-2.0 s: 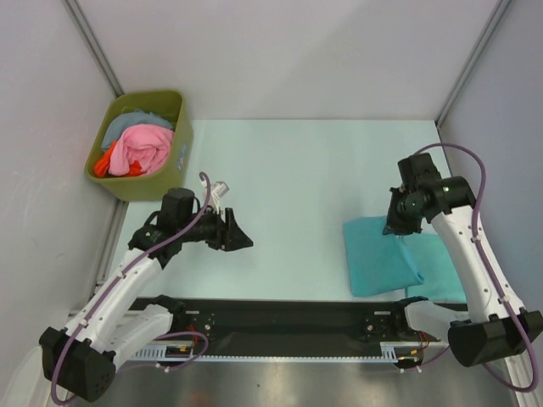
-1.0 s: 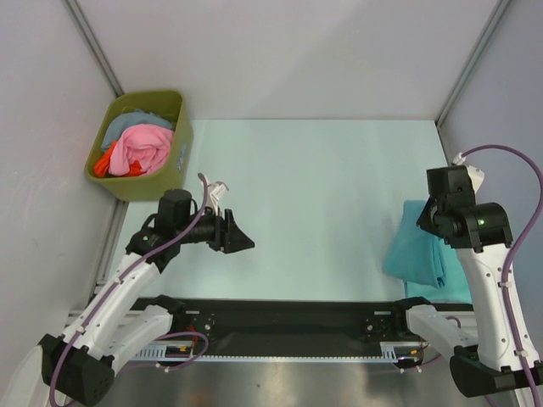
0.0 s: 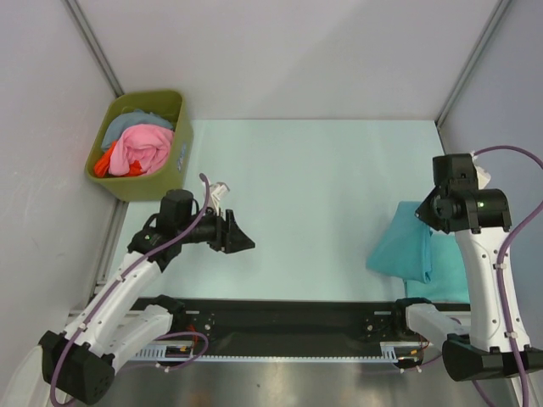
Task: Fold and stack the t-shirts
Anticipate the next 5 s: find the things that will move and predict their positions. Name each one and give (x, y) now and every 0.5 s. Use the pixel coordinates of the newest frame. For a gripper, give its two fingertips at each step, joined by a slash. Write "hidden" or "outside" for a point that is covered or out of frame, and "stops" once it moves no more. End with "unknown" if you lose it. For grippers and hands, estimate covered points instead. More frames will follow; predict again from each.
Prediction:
folded teal-blue t-shirt: (405, 245) (418, 229) (439, 219) (444, 214) (442, 225) (443, 246) (444, 263) stops
robot's right gripper: (426, 219)/(426, 219) (445, 205)/(445, 205) (467, 190)/(467, 190) (470, 188)/(470, 188) (468, 203)/(468, 203) (475, 236)/(475, 236) (461, 264)/(461, 264) (470, 277)/(470, 277) (472, 282)/(474, 302) (472, 279)/(472, 302) (476, 287)/(471, 307)

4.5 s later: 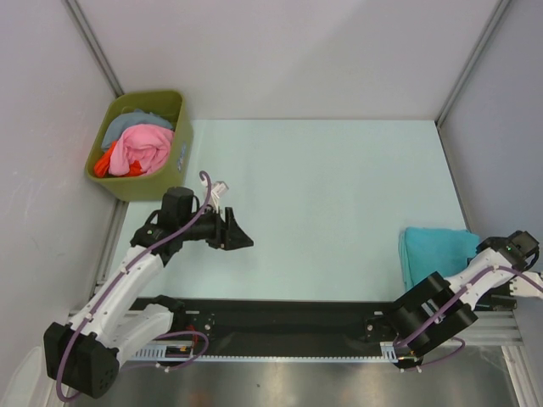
robot's right gripper: (472, 279)/(472, 302) (476, 287)/(471, 307) (478, 288)/(473, 307) (481, 297)/(481, 297) (497, 284)/(498, 297) (488, 254)/(494, 278) (438, 275)/(438, 276) (453, 279)/(453, 280) (442, 292)/(442, 292) (466, 273)/(467, 274) (467, 287)/(467, 288)

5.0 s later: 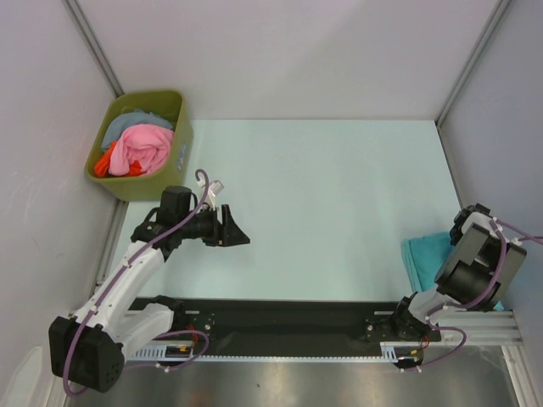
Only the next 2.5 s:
robot's right gripper: (467, 287)/(467, 288) (474, 279)/(474, 279) (484, 294)/(484, 295) (483, 286)/(483, 287) (383, 189)/(385, 190) (337, 242)/(340, 247)

